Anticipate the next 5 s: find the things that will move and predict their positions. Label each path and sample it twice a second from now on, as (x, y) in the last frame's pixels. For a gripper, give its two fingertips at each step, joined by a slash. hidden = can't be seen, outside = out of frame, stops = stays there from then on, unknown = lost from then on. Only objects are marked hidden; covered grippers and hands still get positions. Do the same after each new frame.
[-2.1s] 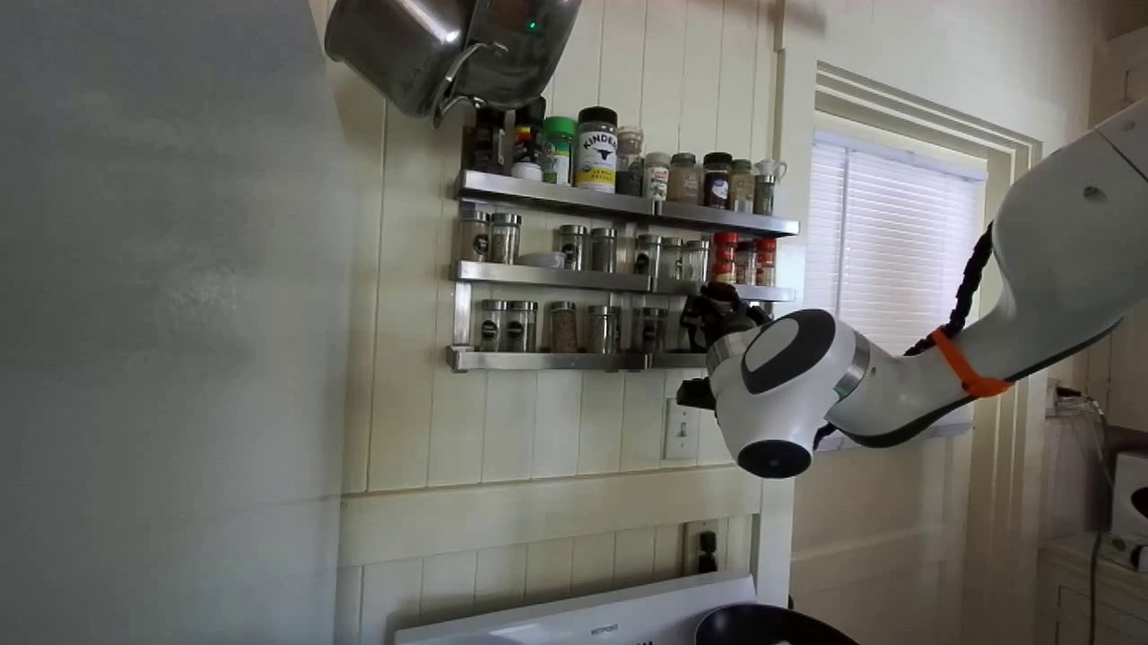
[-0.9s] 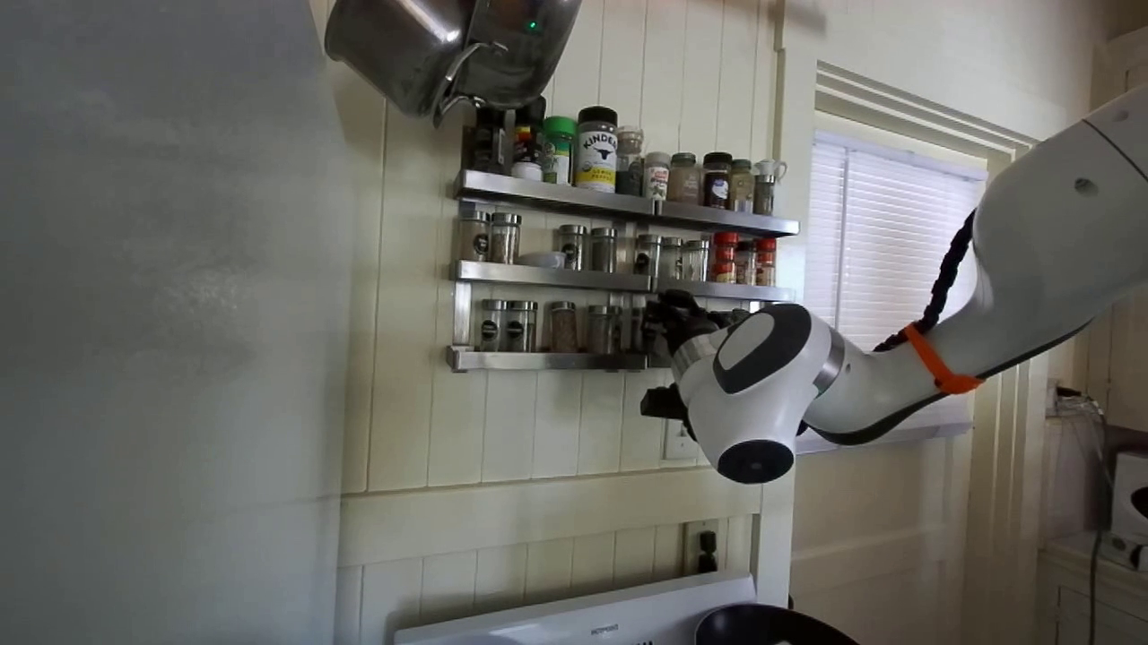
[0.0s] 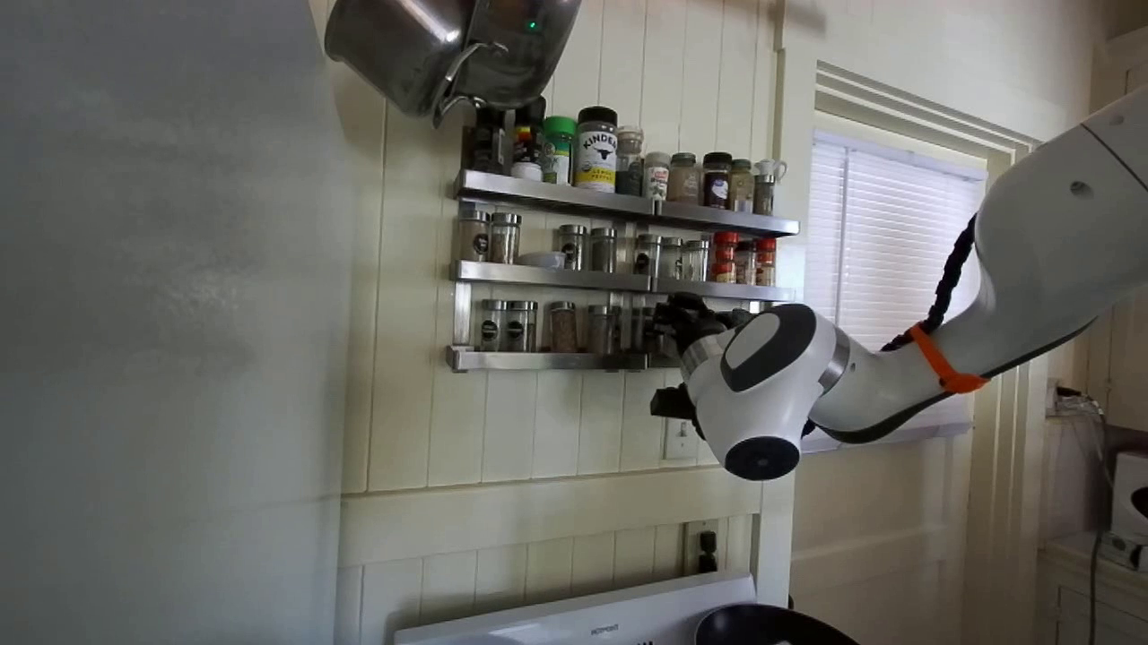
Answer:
gripper: (694, 305)/(667, 302) (726, 306)/(699, 302) (714, 305)/(687, 301) (692, 304)/(665, 301) (704, 309)/(677, 306) (699, 316)/(671, 315) (679, 342)/(650, 343) (680, 326)/(650, 328) (707, 298)/(677, 301) (715, 294)/(684, 297) (715, 281)/(684, 283)

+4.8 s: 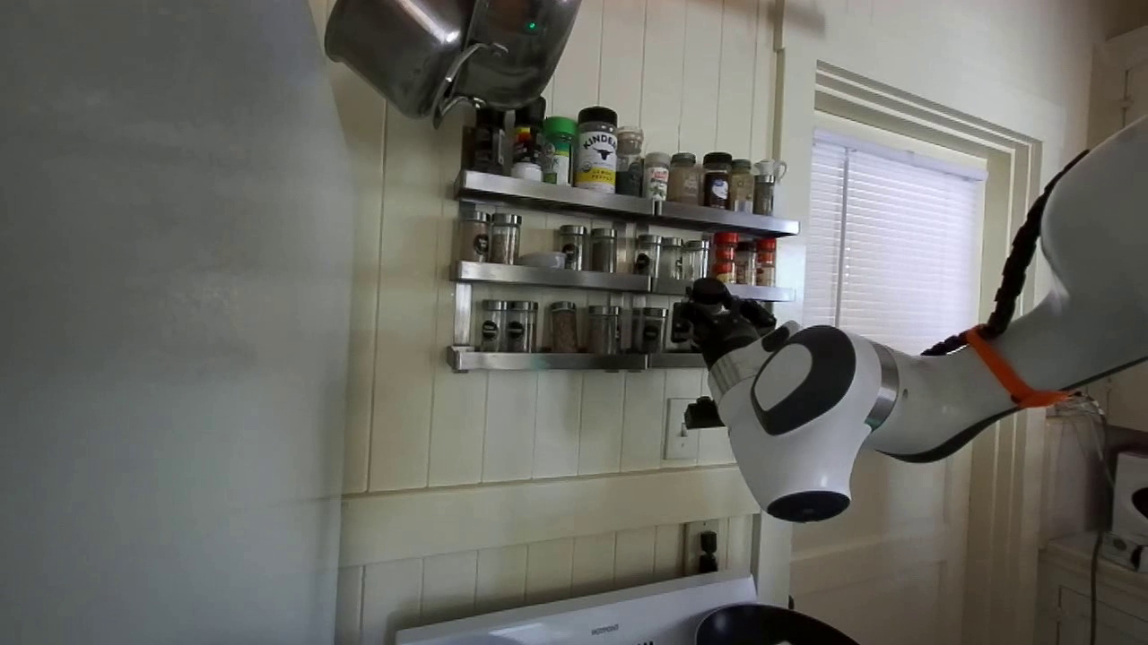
gripper: (715, 291)/(685, 293) (710, 279)/(680, 280) (712, 280)/(682, 279) (712, 280)/(682, 279) (716, 287)/(687, 285) (717, 291)/(689, 287) (724, 297)/(696, 293) (710, 291)/(683, 286) (712, 301)/(686, 296) (712, 309)/(686, 304) (714, 316)/(689, 310)

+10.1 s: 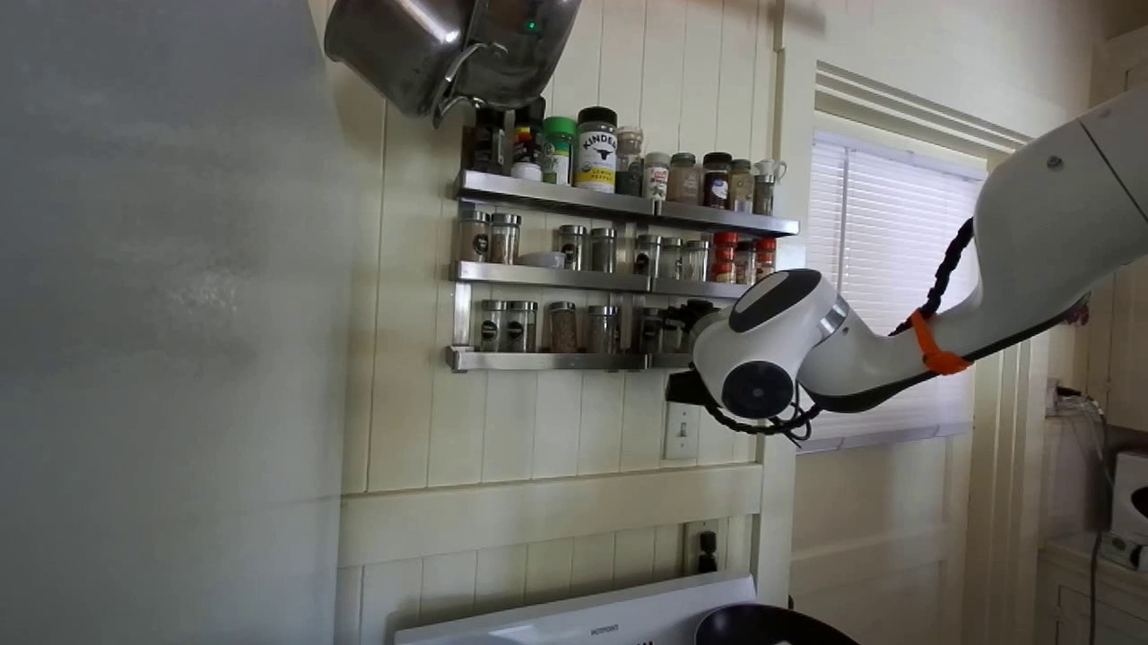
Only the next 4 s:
gripper: (708, 313)/(682, 310) (706, 311)/(680, 308) (699, 313)/(673, 310) (704, 314)/(666, 309) (708, 314)/(662, 308) (708, 312)/(664, 307) (719, 308)/(675, 303) (733, 318)/(688, 314) (754, 346)/(696, 342)

